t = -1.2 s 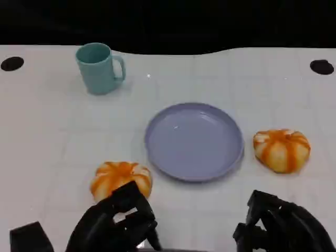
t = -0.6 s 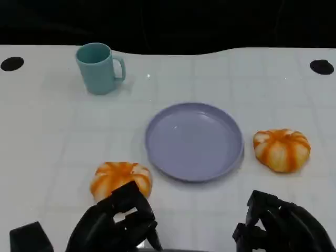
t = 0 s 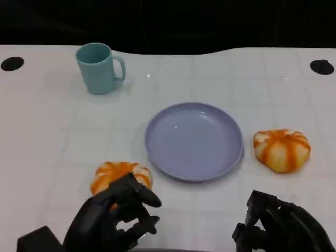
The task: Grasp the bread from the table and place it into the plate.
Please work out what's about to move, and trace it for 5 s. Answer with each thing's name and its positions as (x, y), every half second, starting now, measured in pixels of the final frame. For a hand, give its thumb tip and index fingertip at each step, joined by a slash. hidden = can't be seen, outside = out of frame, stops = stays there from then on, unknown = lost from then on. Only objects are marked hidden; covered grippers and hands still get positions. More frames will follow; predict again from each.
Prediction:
orange-striped bread bun: (121, 184) (121, 184) (121, 184) (121, 184) (121, 184) (121, 181) (121, 178) (120, 174) (114, 163) (114, 145) (138, 125)
left black robot hand: (154, 232)/(160, 205) (148, 220)/(156, 173) (139, 213)/(149, 162) (130, 209)/(140, 164) (121, 204)/(132, 166) (125, 201)/(133, 167) (129, 197)/(134, 167) (132, 193)/(135, 166) (127, 183)/(129, 155) (128, 165)/(128, 140) (148, 147)/(150, 124)

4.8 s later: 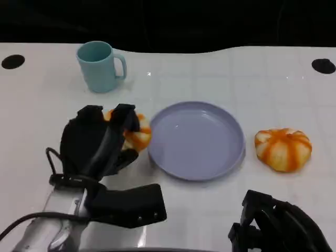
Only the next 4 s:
orange-striped bread bun: (124, 132) (156, 120) (176, 129) (188, 143) (186, 148) (184, 153) stops
left black robot hand: (136, 153)/(136, 130) (164, 142)/(167, 119) (181, 150)/(188, 126) (187, 162)/(201, 131) (187, 164)/(196, 120) (187, 166)/(190, 109) (168, 197)/(169, 167) (164, 240)/(156, 210) (167, 251)/(160, 223)

